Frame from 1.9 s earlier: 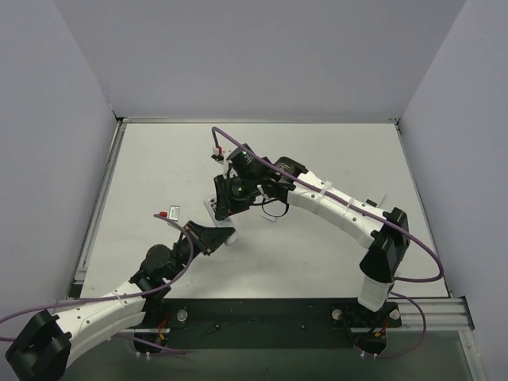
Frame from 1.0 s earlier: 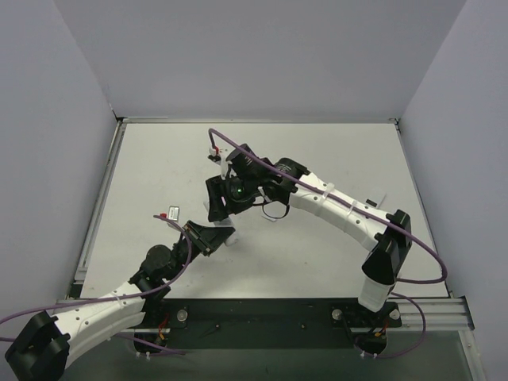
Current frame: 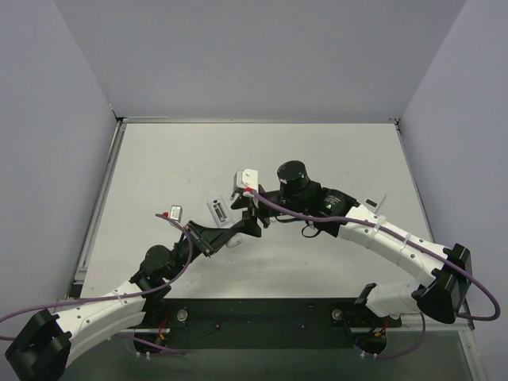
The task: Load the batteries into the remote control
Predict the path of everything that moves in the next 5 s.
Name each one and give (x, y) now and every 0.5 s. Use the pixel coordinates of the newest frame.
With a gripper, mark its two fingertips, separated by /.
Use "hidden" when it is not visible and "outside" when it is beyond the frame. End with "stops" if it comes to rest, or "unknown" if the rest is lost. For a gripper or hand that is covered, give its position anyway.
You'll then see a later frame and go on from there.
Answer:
white remote control with open battery compartment: (225, 222) (226, 224) (228, 226) (229, 227) (230, 229) (230, 228) (229, 228) (227, 229) (228, 230) (222, 231) (210, 230)
robot's left gripper: (234, 230)/(235, 229) (238, 235)/(239, 234) (239, 236)/(240, 235) (239, 236)/(240, 235) (239, 237)/(240, 236) (239, 237)/(240, 236) (239, 236)/(240, 235) (238, 237)/(239, 236) (242, 244)/(243, 243) (226, 235)/(228, 234) (217, 237)/(219, 235)
robot's right gripper: (230, 228)/(230, 208) (233, 228)/(230, 212) (229, 226)/(227, 214) (227, 224)/(225, 214) (227, 227)/(225, 217) (227, 226)/(225, 217) (226, 225)/(224, 217) (223, 224)/(223, 220) (213, 225)/(212, 222) (224, 197)/(237, 169) (241, 183)/(265, 175)

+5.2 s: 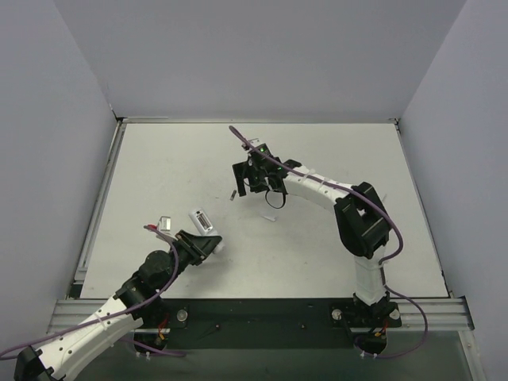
small dark battery: (233, 194) hidden hidden hidden hidden hidden hidden (256, 222) hidden hidden hidden
robot's right gripper: (239, 191)/(262, 184) (228, 196)/(246, 190) (231, 197)/(245, 192) (240, 199)/(243, 198) (254, 217)/(257, 216) (256, 226)/(261, 224) (262, 229)/(267, 226) (269, 221)/(274, 219) (261, 220)/(270, 217) (253, 226)/(262, 221) (258, 227)/(260, 225)

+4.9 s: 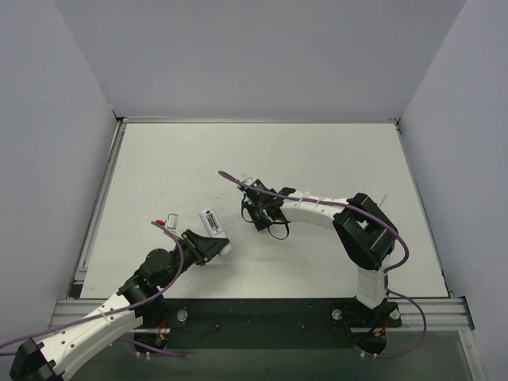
robot's right gripper: (257, 227)/(260, 225) (284, 234)/(287, 233) (286, 238)/(292, 236) (283, 241)/(289, 240) (278, 239)/(283, 237) (270, 235)/(279, 231) (271, 218)/(277, 213) (267, 221)/(272, 218) (272, 220)/(275, 218) (282, 224)/(286, 222) (275, 231)/(285, 222)

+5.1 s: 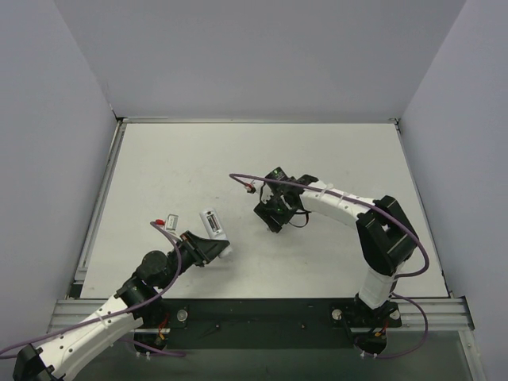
robot's right gripper: (272, 230)/(282, 219) (269, 235)/(270, 225) (270, 237)/(271, 228) (293, 244)/(314, 234) (305, 270)/(319, 272) (305, 266)/(314, 268) (285, 242)/(297, 238) (291, 228)/(299, 217) (288, 217)/(291, 207) (288, 214)/(289, 207) (285, 214)/(287, 208)

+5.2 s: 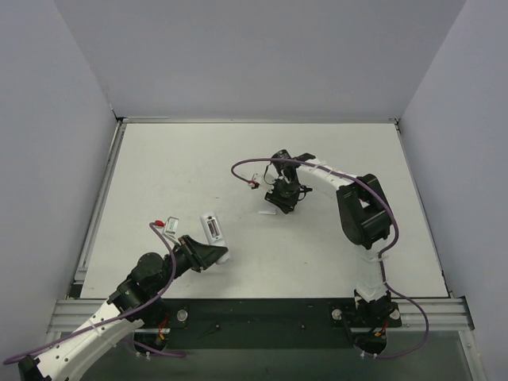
white remote control with open battery compartment: (215, 237) (220, 236) (225, 232) (226, 228) (225, 227) (223, 225) (222, 225) (222, 225) (222, 225) (222, 225) (228, 229)
small dark battery: hidden hidden hidden (239, 201) (227, 205) (220, 212) (219, 213) (218, 213) (218, 213) (219, 213) (226, 217)
robot's left gripper: (223, 248)/(226, 248) (228, 247)/(230, 247) (233, 243)/(236, 243) (235, 238)/(237, 239) (233, 236)/(235, 236) (232, 234)/(234, 234) (231, 233)/(233, 233) (232, 233)/(233, 233) (232, 234)/(233, 233) (232, 233)/(233, 233) (235, 237)/(237, 237)
robot's right gripper: (285, 213)/(286, 208) (286, 212)/(287, 210) (283, 181)/(285, 179) (243, 191)/(246, 189) (223, 202)/(226, 200) (217, 211)/(219, 209) (215, 211)/(218, 208) (213, 213)/(218, 209) (214, 213)/(218, 209) (218, 209)/(223, 205) (229, 208)/(235, 199)

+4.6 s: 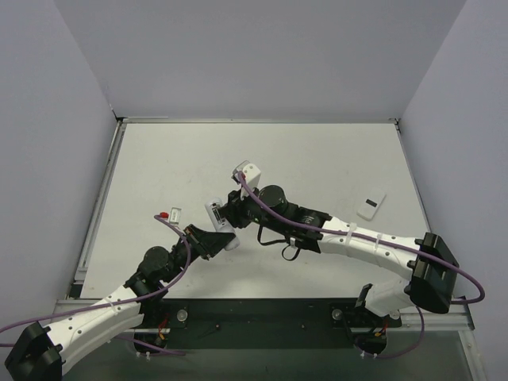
white remote control with open battery compartment: (222, 225) (229, 231) (233, 233) (233, 233) (233, 233) (233, 233) (231, 233) stops
small dark battery: (219, 213) (227, 218) (233, 222) (233, 222) (233, 222) (233, 222) (231, 222) stops
robot's left gripper: (232, 233)/(233, 233) (236, 240)/(238, 240) (242, 244)/(243, 244) (242, 244)/(243, 245) (242, 244)/(243, 245) (241, 244)/(243, 245) (240, 244)/(241, 245) stops
robot's right gripper: (219, 209)/(225, 205) (229, 213)/(235, 200) (242, 221)/(243, 206) (234, 218)/(234, 208) (233, 219)/(233, 211) (232, 218)/(231, 212) (232, 219)/(232, 214) (238, 229)/(238, 224) (241, 227)/(240, 212) (235, 218)/(234, 203) (226, 216)/(225, 207)

